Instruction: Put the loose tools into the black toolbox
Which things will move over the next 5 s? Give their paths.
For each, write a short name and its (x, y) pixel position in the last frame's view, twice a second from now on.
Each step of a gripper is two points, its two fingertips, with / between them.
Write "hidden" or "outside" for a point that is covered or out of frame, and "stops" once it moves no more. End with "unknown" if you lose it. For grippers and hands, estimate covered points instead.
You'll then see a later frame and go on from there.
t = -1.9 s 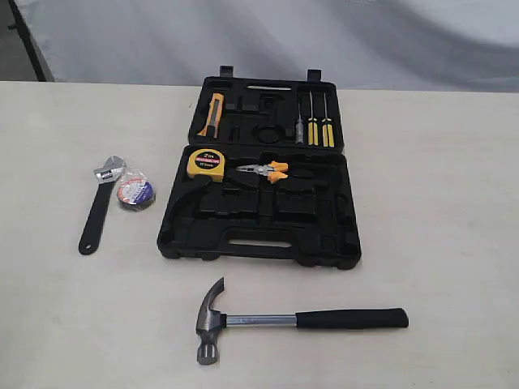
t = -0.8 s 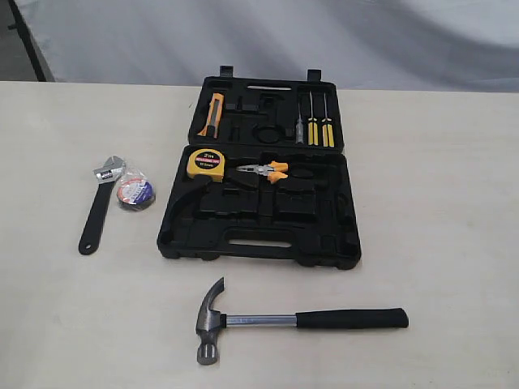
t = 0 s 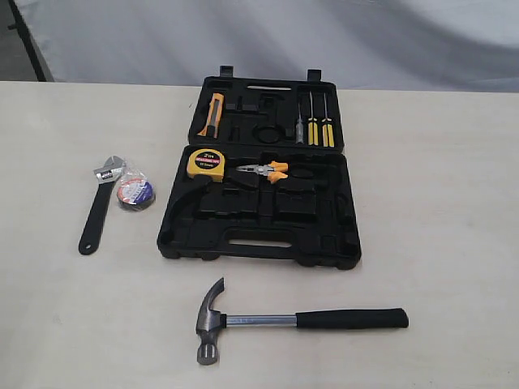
robot's right gripper: outside outside outside outside (408, 188)/(408, 188) (387, 218)/(387, 218) (333, 262)/(333, 262) (305, 335)/(305, 335) (287, 318)/(287, 318) (290, 334)/(288, 300) (279, 354)/(277, 319)

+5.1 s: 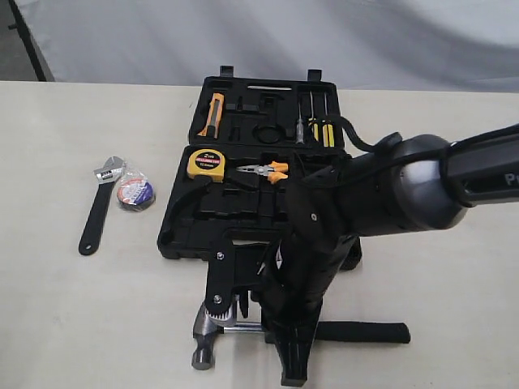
claw hammer: (298, 329) (294, 294) (280, 203) (271, 200) (267, 203) (266, 206) (265, 209) (262, 212) (261, 215) stops
robot's right gripper: (277, 347)/(276, 324) (267, 318)/(266, 304) (245, 221)/(246, 207) (253, 209)/(255, 198) (238, 211)/(241, 200) (238, 221)/(243, 188) (215, 169)/(215, 168) (194, 207)/(194, 207) (193, 188)/(193, 188) (267, 219)/(267, 218) (236, 201)/(236, 200)

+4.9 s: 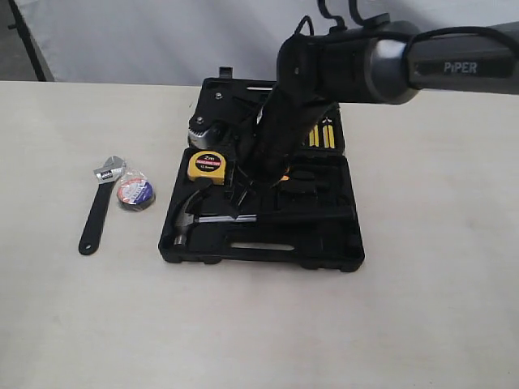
wrapped roll of electrical tape: (135, 192) (135, 192) (135, 192) (135, 192) (135, 192) (135, 192) (135, 192) (135, 192) (136, 192) (142, 191) (217, 102)
robot's right gripper: (242, 194)/(243, 193) (233, 218)/(233, 218) (225, 190)/(225, 190) (223, 215)/(223, 215) (181, 172)/(182, 172) (133, 165)/(137, 162) (117, 187)/(152, 165) (115, 191)/(151, 169) (115, 203)/(157, 176) (124, 202)/(154, 184) (187, 116)/(219, 103)

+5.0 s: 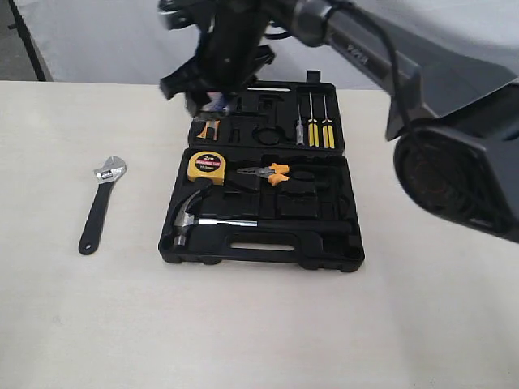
wrapped roll of electrical tape: (217, 102) (290, 132) (279, 130) (271, 129) (270, 131) (269, 130) (270, 130) (271, 131) (270, 132) (269, 131) (268, 128)
robot's right gripper: (187, 116)/(219, 103) (271, 140)/(298, 131) (257, 130)/(283, 120) (253, 133)/(280, 125) (252, 140)/(279, 133) (247, 128)/(281, 119) (254, 122)/(280, 115) (253, 138)/(286, 128) (257, 134)/(282, 127) (257, 138)/(282, 130) (239, 99)/(267, 97)

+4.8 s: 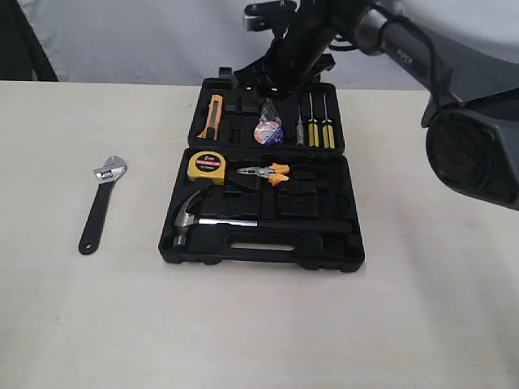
robot's right gripper: (253, 104)/(280, 98) (206, 114)/(208, 114) (96, 169)/(99, 168) (82, 176)/(119, 167) (83, 215)/(118, 197) (54, 231)/(89, 211) (89, 238)/(89, 237) (120, 213)/(120, 213) (63, 243)/(63, 243) (84, 232)/(84, 232) (63, 227)/(63, 227)

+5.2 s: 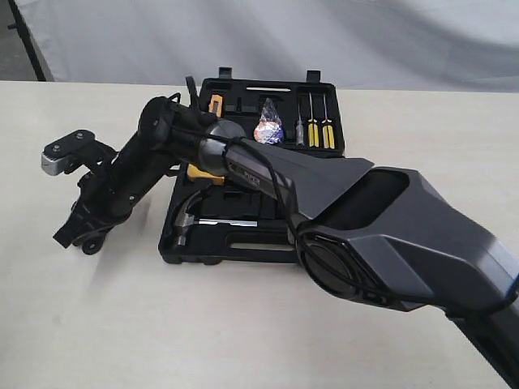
claw hammer: (261, 222) (261, 222) (261, 222) (261, 222) (261, 222) (264, 222) (266, 222) (268, 222) (270, 222) stops
adjustable wrench: (109, 206) (125, 202) (141, 198) (154, 195) (154, 195) (154, 195) (155, 195) (153, 195) (145, 185) (134, 173) (138, 180)
robot's right gripper: (72, 241)/(72, 241) (91, 244)/(91, 244) (135, 196)/(135, 196) (135, 180)/(164, 166) (132, 192)/(162, 176) (143, 192)/(160, 183) (136, 162)/(136, 162) (144, 193)/(167, 183) (130, 197)/(145, 188) (114, 139)/(115, 139) (153, 168)/(160, 163)

